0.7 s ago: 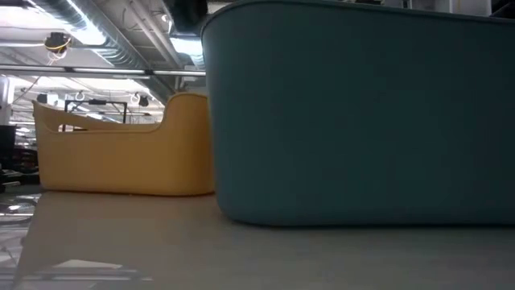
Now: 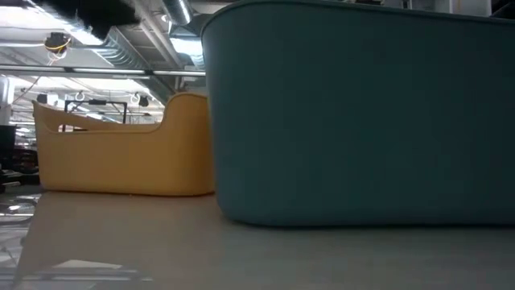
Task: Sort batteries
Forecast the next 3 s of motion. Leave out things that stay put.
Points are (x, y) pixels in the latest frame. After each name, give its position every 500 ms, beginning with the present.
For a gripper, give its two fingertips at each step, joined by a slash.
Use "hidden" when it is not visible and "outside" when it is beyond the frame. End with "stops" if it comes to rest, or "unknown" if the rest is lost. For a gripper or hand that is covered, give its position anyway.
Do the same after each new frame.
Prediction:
robot's left gripper: (142, 15)/(137, 6) (126, 62)/(121, 56) (121, 72)/(116, 68) (122, 75)/(117, 71) stops

